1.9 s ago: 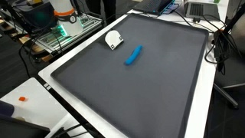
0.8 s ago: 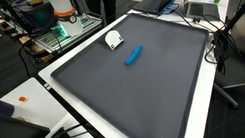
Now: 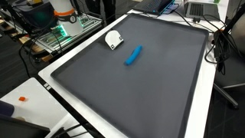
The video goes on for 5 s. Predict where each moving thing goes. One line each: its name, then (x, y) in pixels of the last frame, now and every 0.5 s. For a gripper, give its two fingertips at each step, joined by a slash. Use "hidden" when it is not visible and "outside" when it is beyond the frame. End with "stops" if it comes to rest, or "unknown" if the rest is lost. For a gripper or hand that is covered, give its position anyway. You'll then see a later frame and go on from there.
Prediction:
white dough scraper: (114, 39) (114, 39) (114, 39) (114, 39) (114, 39) (114, 39) (114, 39) (114, 39) (115, 39) (119, 36) (127, 31)
gripper: (97, 6)/(112, 5) (100, 13)/(115, 13) (103, 16)/(118, 16) (103, 21)/(117, 23) (105, 28)/(118, 31) (107, 29)/(119, 33) (109, 32)/(120, 35) (113, 36)/(118, 37) (118, 37)/(118, 37) (120, 35)/(121, 35) (126, 26)/(126, 26)

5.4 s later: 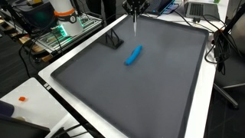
white dough scraper: (135, 25) (140, 28) (142, 30) (141, 31) (142, 32) (142, 35) (142, 38) (143, 39) (143, 41) (142, 43) (141, 43)
gripper: (134, 22)/(135, 22) (138, 25)/(139, 25) (139, 29)/(139, 29) (138, 30)/(138, 30) (138, 31)/(138, 30) (139, 35)/(139, 35) (140, 37)/(140, 37) (140, 39)/(140, 39) (140, 41)/(140, 41) (139, 42)/(140, 42) (139, 43)/(139, 43)

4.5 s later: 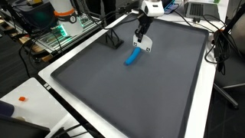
white dough scraper: (142, 43) (141, 43) (141, 43) (140, 43) (137, 42) (134, 40) (135, 37) (136, 36) (137, 38) (138, 42) (138, 44)
gripper: (139, 42)/(140, 42) (139, 43)/(139, 43) (138, 43)/(138, 43) (136, 43)/(137, 42) (133, 41)/(134, 41) (131, 39)/(131, 39) (130, 36)/(130, 36) (133, 34)/(134, 34) (134, 37)/(134, 37) (135, 41)/(135, 41) (135, 42)/(135, 42)

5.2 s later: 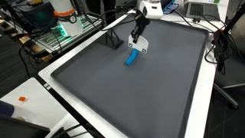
gripper: (135, 43)/(135, 42) (135, 44)/(135, 44) (134, 45)/(135, 44) (134, 46)/(134, 45) (134, 46)/(134, 45) (131, 45)/(131, 45) (129, 44)/(130, 44) (131, 42)/(131, 41) (132, 40)/(132, 39) (131, 43)/(131, 43) (131, 46)/(131, 45)

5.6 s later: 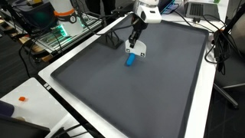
white dough scraper: (136, 48) (136, 49) (136, 50) (134, 50) (131, 49) (128, 48) (128, 46) (130, 44) (130, 47) (133, 50) (133, 52)
gripper: (132, 48)/(132, 47) (132, 49)/(132, 48) (131, 49)/(132, 49) (130, 49)/(130, 49) (127, 48)/(127, 48) (124, 47)/(124, 47) (124, 45)/(124, 44) (125, 44)/(126, 43) (126, 47)/(126, 46) (128, 50)/(128, 50) (128, 52)/(128, 51)

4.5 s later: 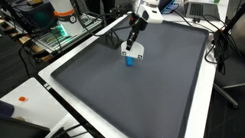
white dough scraper: (132, 50) (133, 52) (132, 53) (132, 54) (131, 54) (129, 54) (127, 54) (125, 52) (124, 44) (124, 35) (123, 31)
gripper: (128, 50)/(128, 50) (128, 52)/(128, 51) (128, 53)/(128, 52) (128, 54)/(128, 54) (127, 54)/(127, 54) (124, 54)/(125, 54) (122, 54)/(122, 53) (121, 52)/(121, 51) (119, 43)/(120, 43) (120, 33)/(120, 33) (118, 28)/(119, 28)

